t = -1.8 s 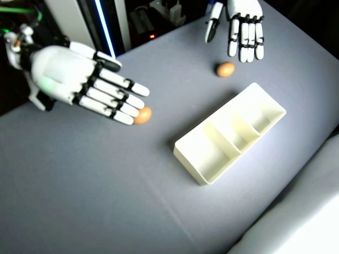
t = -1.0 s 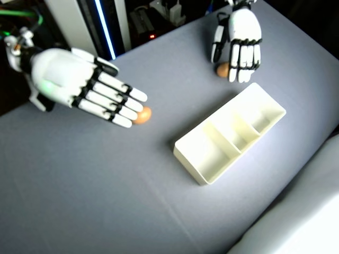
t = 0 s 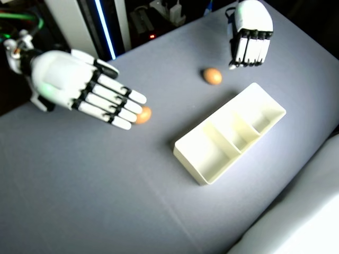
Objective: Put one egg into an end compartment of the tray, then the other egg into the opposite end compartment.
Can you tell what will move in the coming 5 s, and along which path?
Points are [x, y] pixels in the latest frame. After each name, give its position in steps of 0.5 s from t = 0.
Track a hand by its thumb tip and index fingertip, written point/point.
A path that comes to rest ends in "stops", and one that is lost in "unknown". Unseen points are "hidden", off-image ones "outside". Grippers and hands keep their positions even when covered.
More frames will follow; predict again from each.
brown egg: [212, 76] [214, 75] [216, 73] [216, 72] [216, 72] hidden hidden hidden [243, 60] [238, 57] [222, 63]
right robot hand: [232, 67]/[237, 65] [219, 59]/[233, 66] [210, 53]/[230, 67] [209, 54]/[230, 68] [204, 60]/[220, 78] [204, 70]/[212, 84] [209, 74]/[212, 80] [218, 64]/[221, 68] [235, 55]/[240, 56] [249, 66]/[256, 68] [235, 50]/[257, 68]

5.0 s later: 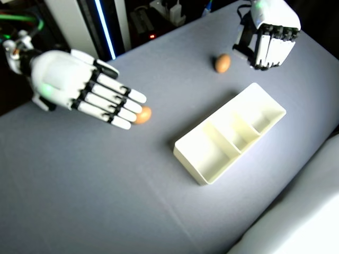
brown egg: [222, 63] [227, 60] [226, 59] [224, 58] [222, 57] [223, 56] [224, 56] [225, 55] [229, 51] [243, 79] [257, 107]
right robot hand: [235, 50]/[257, 68] [250, 70]/[258, 69] [236, 58]/[248, 61] [222, 45]/[238, 53] [208, 33]/[228, 44] [212, 43]/[226, 52] [216, 54]/[225, 60] [220, 61]/[224, 66] [225, 52]/[228, 63] [234, 72]/[248, 89] [244, 91]/[268, 115]

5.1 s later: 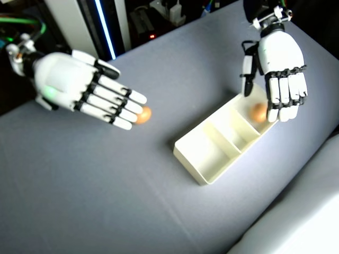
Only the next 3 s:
brown egg: [260, 113] [254, 111] [249, 109] [244, 107] stops
left robot hand: [119, 74]/[145, 101] [126, 86]/[150, 107] [134, 98]/[155, 114] [142, 110]/[159, 121] [167, 118]/[183, 127] [193, 127]/[207, 134] [213, 133]/[227, 140]
right robot hand: [246, 95]/[272, 121] [242, 77]/[271, 96] [239, 59]/[270, 71] [236, 40]/[269, 46] [235, 40]/[266, 46] [234, 39]/[264, 47] [233, 39]/[263, 47]

